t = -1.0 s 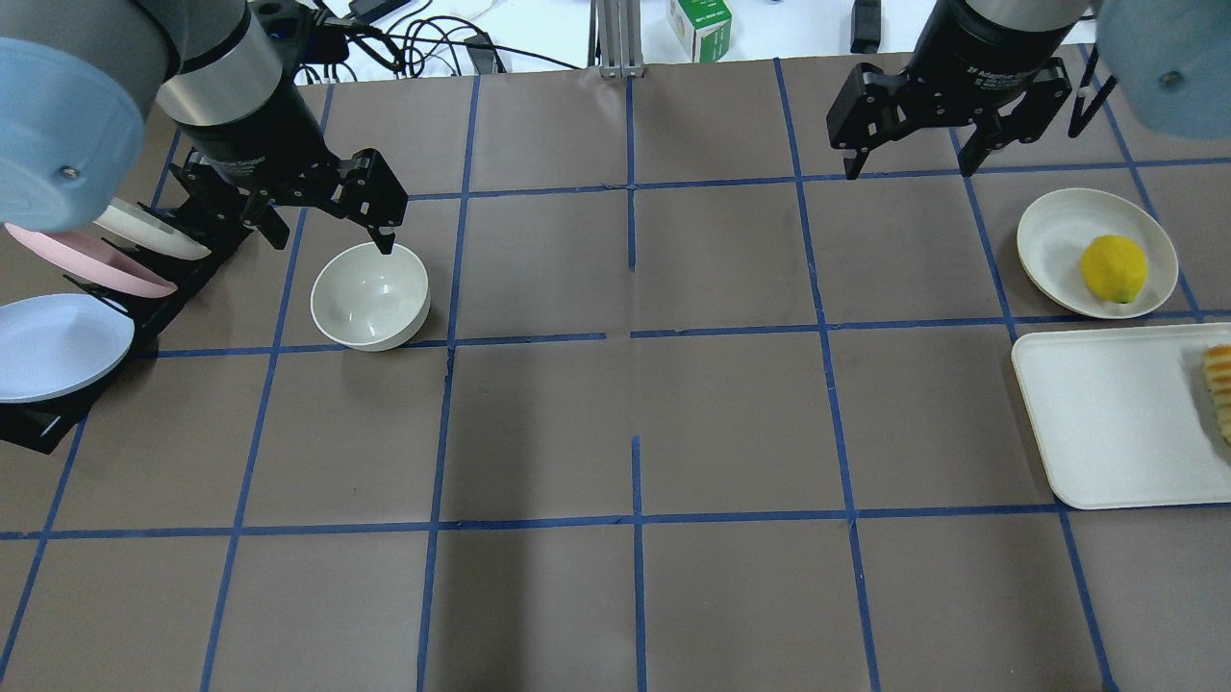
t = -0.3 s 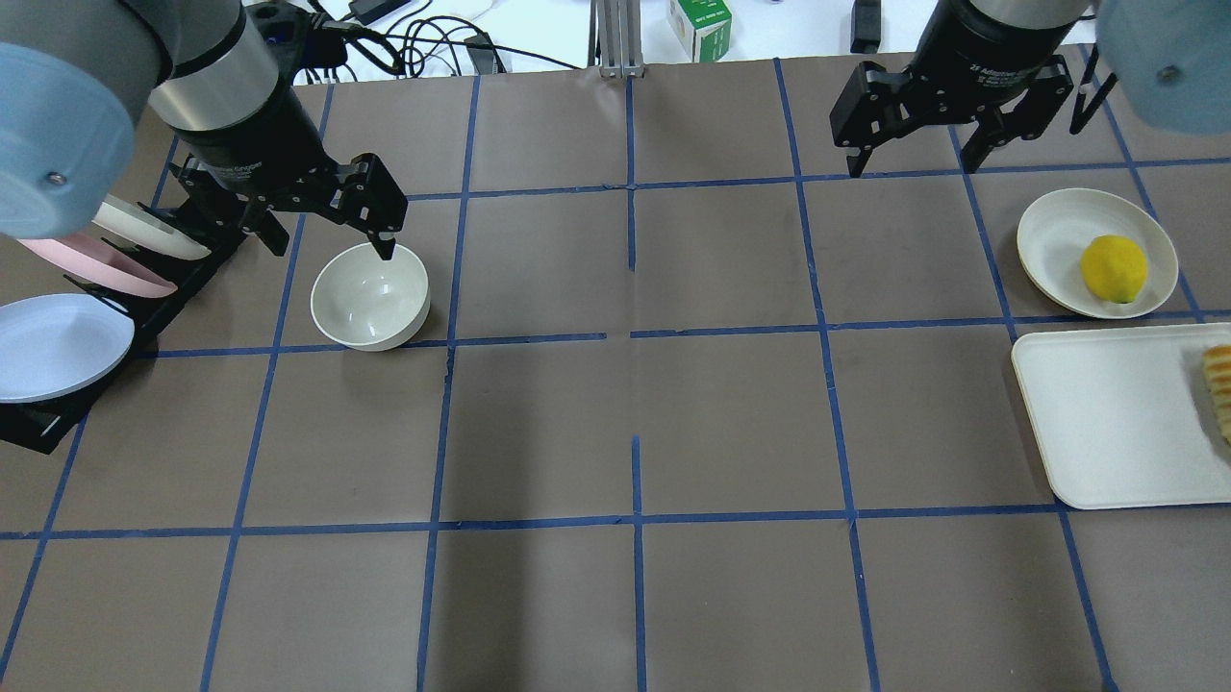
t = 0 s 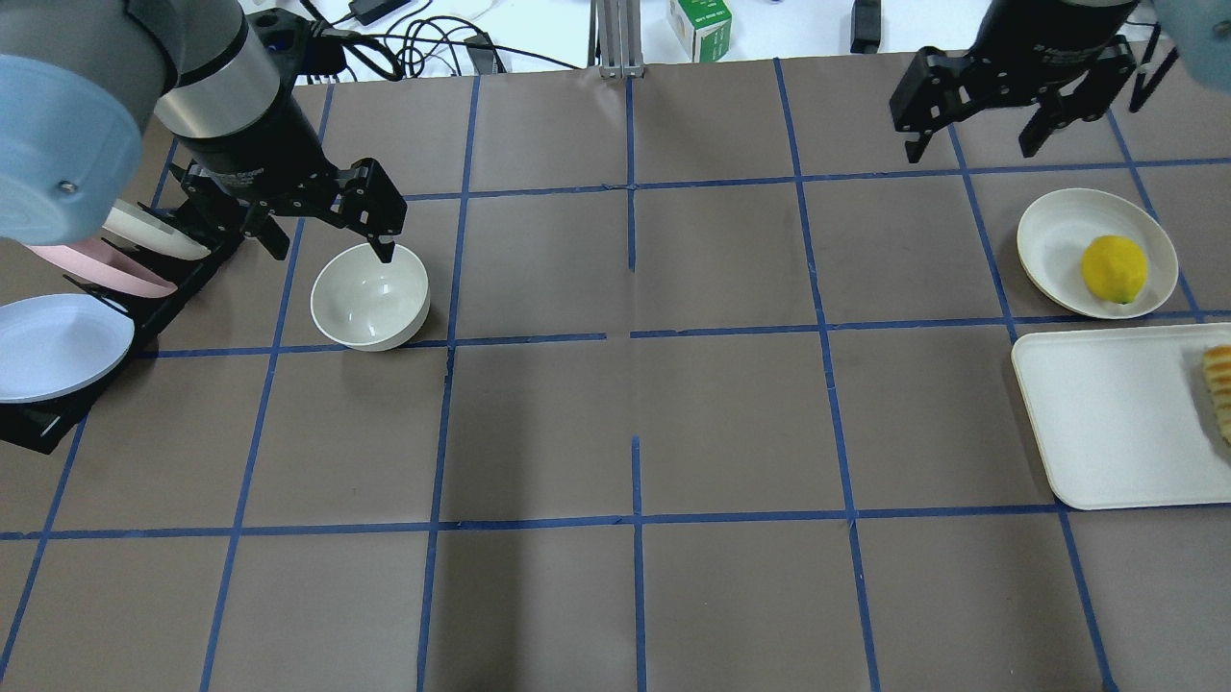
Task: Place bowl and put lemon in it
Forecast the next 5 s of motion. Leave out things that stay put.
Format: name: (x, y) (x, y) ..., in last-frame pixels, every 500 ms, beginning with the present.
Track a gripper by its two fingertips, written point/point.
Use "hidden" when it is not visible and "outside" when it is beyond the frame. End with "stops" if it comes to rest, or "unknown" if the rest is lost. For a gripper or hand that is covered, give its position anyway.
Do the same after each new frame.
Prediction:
white bowl: (369, 296) (369, 296) (369, 296) (369, 296) (369, 296) (372, 294) (382, 274) (422, 220) (557, 240) (622, 281) (625, 288)
yellow lemon: (1114, 269) (1114, 269) (1114, 269) (1114, 269) (1117, 270) (1120, 270) (1145, 254) (1227, 200) hidden (1163, 189) (1056, 190)
robot's left gripper: (293, 248)/(389, 250) (230, 231)/(322, 223) (220, 257)/(299, 243) (270, 287)/(338, 274) (304, 305)/(363, 291) (335, 306)/(351, 303) (334, 285)/(334, 285) (376, 234)/(376, 234) (520, 257)/(520, 257) (576, 304)/(576, 304) (571, 317)/(585, 312)
robot's right gripper: (916, 155)/(1021, 150) (1171, 160)/outside (1207, 195)/outside (1123, 242)/(1193, 237) (1088, 259)/(1152, 257) (1092, 264)/(1135, 263) (1110, 243)/(1152, 242) (1224, 185)/outside outside (1077, 181)/(1147, 175) (918, 193)/(986, 188)

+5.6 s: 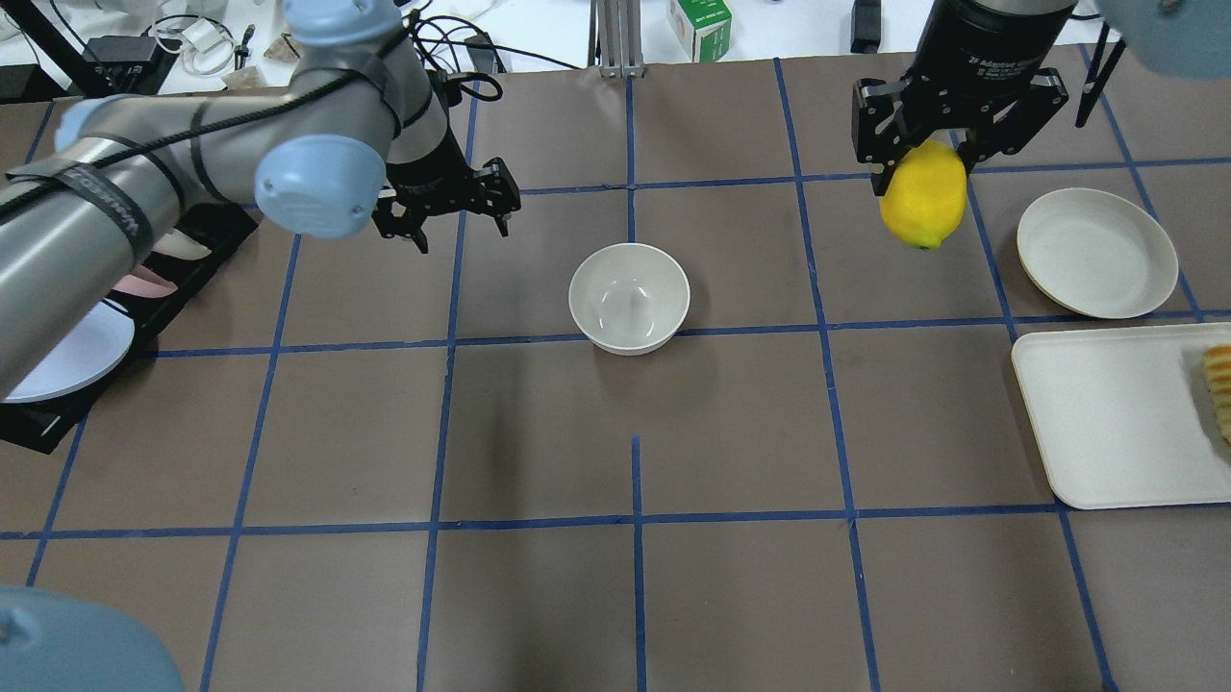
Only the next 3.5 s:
yellow lemon: (923, 192) (772, 206) (674, 241) (631, 307) stops
robot's left gripper: (434, 247)/(506, 231) (319, 219)/(404, 213) (282, 235)/(377, 231) (282, 238)/(377, 230) (262, 238)/(356, 231) stops
robot's right gripper: (878, 188)/(944, 186) (725, 201)/(782, 205) (622, 261)/(669, 262) (614, 298)/(655, 298) (609, 295)/(660, 294) (631, 249)/(712, 250) (783, 221)/(884, 220) (878, 211)/(987, 211)

